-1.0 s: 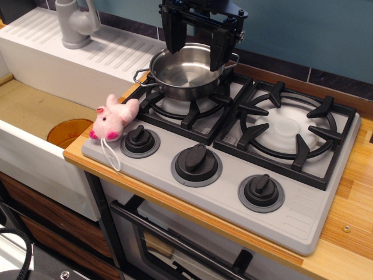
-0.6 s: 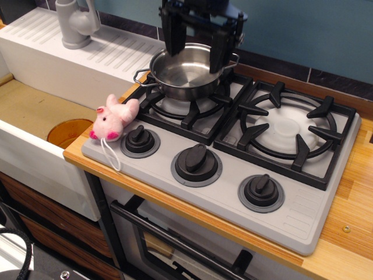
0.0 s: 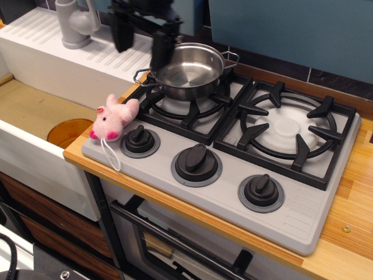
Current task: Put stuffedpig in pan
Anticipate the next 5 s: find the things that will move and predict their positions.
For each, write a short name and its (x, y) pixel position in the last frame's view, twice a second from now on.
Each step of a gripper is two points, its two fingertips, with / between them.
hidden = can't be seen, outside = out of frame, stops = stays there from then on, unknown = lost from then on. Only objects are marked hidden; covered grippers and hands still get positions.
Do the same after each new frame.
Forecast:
pink stuffed pig: (114, 118) (114, 119) (113, 121) (109, 116) (103, 89) (136, 39) (178, 15) (181, 40) (184, 65) stops
black robot gripper: (122, 51)/(157, 69) (101, 68)/(132, 88) (93, 107)/(124, 128) (99, 113)/(120, 126) (97, 82)/(115, 94) (131, 34)/(148, 46) (171, 12)/(188, 23) (173, 20)/(198, 35) (174, 29)/(207, 48) (179, 14)/(217, 32) (196, 6)/(235, 27)

